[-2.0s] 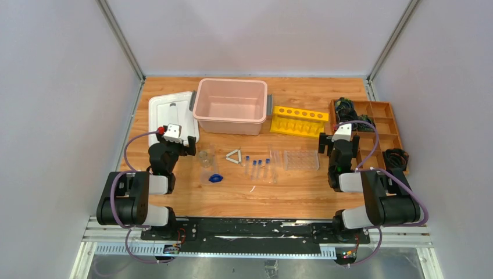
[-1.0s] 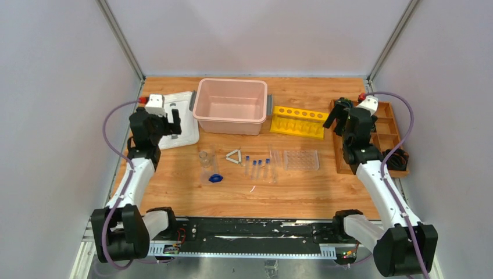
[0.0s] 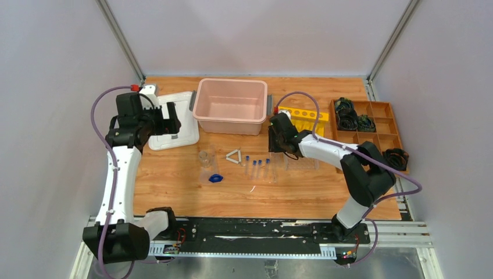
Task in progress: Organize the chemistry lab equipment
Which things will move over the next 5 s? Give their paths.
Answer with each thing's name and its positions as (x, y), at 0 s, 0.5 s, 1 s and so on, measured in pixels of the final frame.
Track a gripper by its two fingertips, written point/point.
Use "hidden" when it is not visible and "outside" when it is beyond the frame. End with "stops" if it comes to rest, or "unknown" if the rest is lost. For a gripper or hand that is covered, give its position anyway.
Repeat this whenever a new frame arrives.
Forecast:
long glass test tube: (275, 167) (274, 167) (274, 167) (273, 167) (273, 167) (271, 168) (270, 168) (268, 169) (237, 139) (223, 138) (213, 139)
robot's left gripper: (157, 124)/(180, 123) (158, 124)/(181, 123) (160, 121)/(183, 121) (162, 117)/(184, 118) (163, 116)/(185, 117) (164, 116)/(186, 119) (165, 115)/(187, 120) (174, 121)/(193, 129) (201, 130)/(215, 139) (209, 134)/(221, 141) (217, 137)/(221, 140)
robot's right gripper: (269, 147)/(275, 147) (268, 146)/(273, 146) (268, 146)/(271, 145) (269, 147)/(272, 147) (268, 147)/(271, 147) (267, 149)/(271, 149) (268, 152)/(272, 153) (266, 146)/(269, 146) (234, 110)/(238, 110) (218, 111)/(222, 112) (212, 110)/(215, 110)

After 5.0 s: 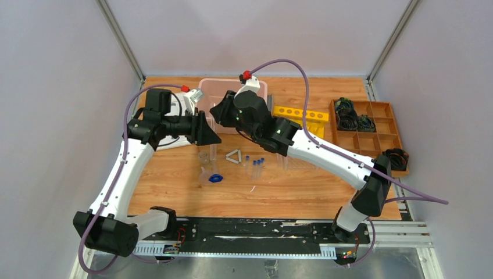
long glass test tube: (213, 139) (211, 139) (211, 138) (232, 128) (297, 108) (313, 107) (313, 109) hidden hidden hidden hidden
robot's left gripper: (217, 137)/(221, 140) (217, 139)/(219, 140) (215, 140)/(217, 142) (205, 134)/(219, 144) (190, 131)/(210, 139) (186, 131)/(206, 140) stops
robot's right gripper: (212, 110)/(215, 110) (208, 111)/(219, 112) (208, 117)/(212, 117) (230, 107)/(233, 107) (302, 80)/(307, 80) (313, 86)/(317, 86) (311, 88)/(316, 89) (308, 95)/(313, 95) (305, 100)/(309, 100) (303, 104)/(307, 103) (296, 106)/(311, 105)

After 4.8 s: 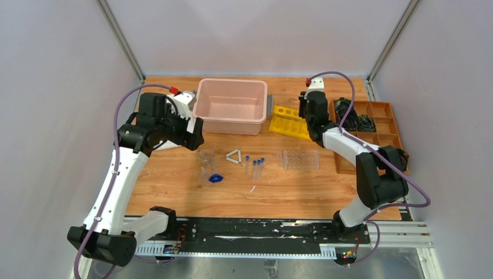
short glass test tube: (280, 159) (280, 159) (280, 159) (280, 159) (280, 159) (280, 159) (274, 159) (265, 146) (239, 132) (218, 125) (212, 125)
robot's left gripper: (183, 130)/(204, 140) (184, 130)/(204, 140) (184, 130)/(204, 140) (184, 131)/(204, 141) (184, 131)/(204, 142) (184, 131)/(204, 142) (184, 131)/(204, 142) (187, 131)/(206, 142) (196, 133)/(211, 142) (206, 134)/(214, 141) (209, 135)/(212, 138)
robot's right gripper: (302, 104)/(306, 103) (297, 94)/(315, 96) (271, 146)/(276, 146) (272, 159)/(276, 159) (273, 153)/(279, 153) (275, 156)/(279, 156) (270, 155)/(271, 155) (266, 144)/(266, 144) (235, 128)/(235, 128) (212, 118)/(212, 118) (208, 120)/(208, 120)

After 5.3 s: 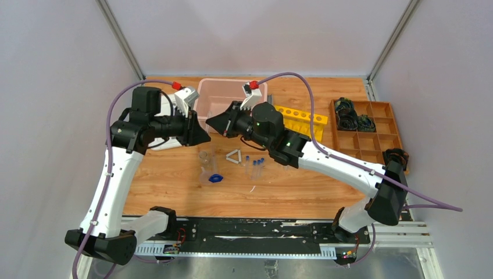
robot's left gripper: (209, 136)/(211, 137) (206, 140)/(208, 143) (204, 143)/(206, 146) (203, 144)/(205, 146) (191, 133)/(208, 148) (188, 134)/(206, 145) stops
robot's right gripper: (208, 121)/(208, 121) (204, 123)/(214, 123) (202, 131)/(210, 130) (203, 132)/(205, 132) (248, 112)/(249, 111) (289, 110)/(291, 110) stops

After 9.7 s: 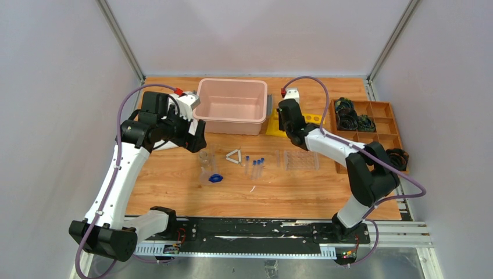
short glass test tube: (277, 159) (277, 159) (277, 159) (277, 159) (277, 159) (271, 157) (250, 150) (228, 143) (216, 139) (211, 137) (207, 138)
robot's left gripper: (187, 133)/(206, 144) (188, 133)/(207, 144) (188, 134)/(207, 144) (188, 133)/(207, 144) (187, 133)/(206, 144) (187, 133)/(206, 144) (187, 133)/(206, 144) (200, 140)/(214, 150) (211, 145)/(218, 150) (213, 146)/(214, 147) (208, 147)/(210, 149)
robot's right gripper: (284, 119)/(286, 119) (285, 120)/(287, 120) (283, 120)/(290, 120) (278, 125)/(283, 124) (274, 155)/(279, 155) (273, 154)/(278, 154) (272, 149)/(272, 149) (230, 134)/(230, 134) (211, 129)/(211, 129) (209, 129)/(214, 129) (204, 129)/(213, 127)

